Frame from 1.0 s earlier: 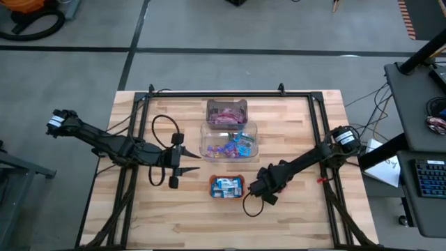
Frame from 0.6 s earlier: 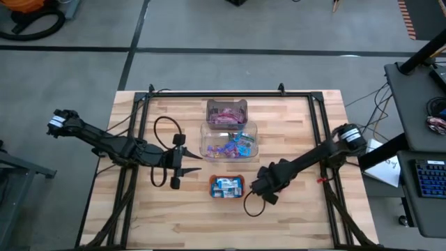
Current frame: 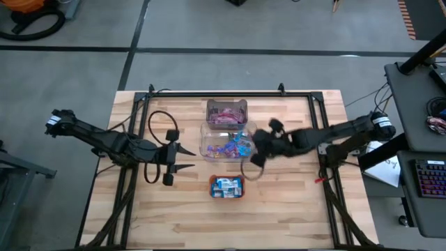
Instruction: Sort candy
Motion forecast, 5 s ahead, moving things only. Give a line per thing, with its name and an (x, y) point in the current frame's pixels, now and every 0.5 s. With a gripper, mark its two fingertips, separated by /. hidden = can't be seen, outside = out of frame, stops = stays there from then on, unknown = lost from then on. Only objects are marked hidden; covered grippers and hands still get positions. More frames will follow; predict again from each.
red wrapped candy: hidden (236, 106) (231, 113) (228, 112) stops
robot's left gripper: (196, 156)/(195, 164) (190, 154)/(189, 162) (188, 152)/(187, 160) (187, 149)/(187, 157) (183, 150)/(183, 158) (178, 148)/(178, 152) (176, 149)/(176, 153) (177, 149)/(177, 153) stops
robot's right gripper: (255, 141)/(255, 141) (234, 106)/(234, 106) (233, 109)/(233, 109) (234, 111)/(237, 105) (239, 126)/(241, 119) (260, 134)/(261, 127) (274, 137)/(275, 131) (279, 130)/(280, 127) (279, 130)/(280, 128) (282, 132)/(283, 131) (281, 145)/(281, 143)

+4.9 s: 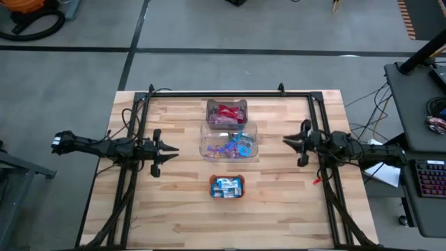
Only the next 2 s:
robot's right gripper: (281, 140)/(282, 138) (281, 152)/(281, 150) stops

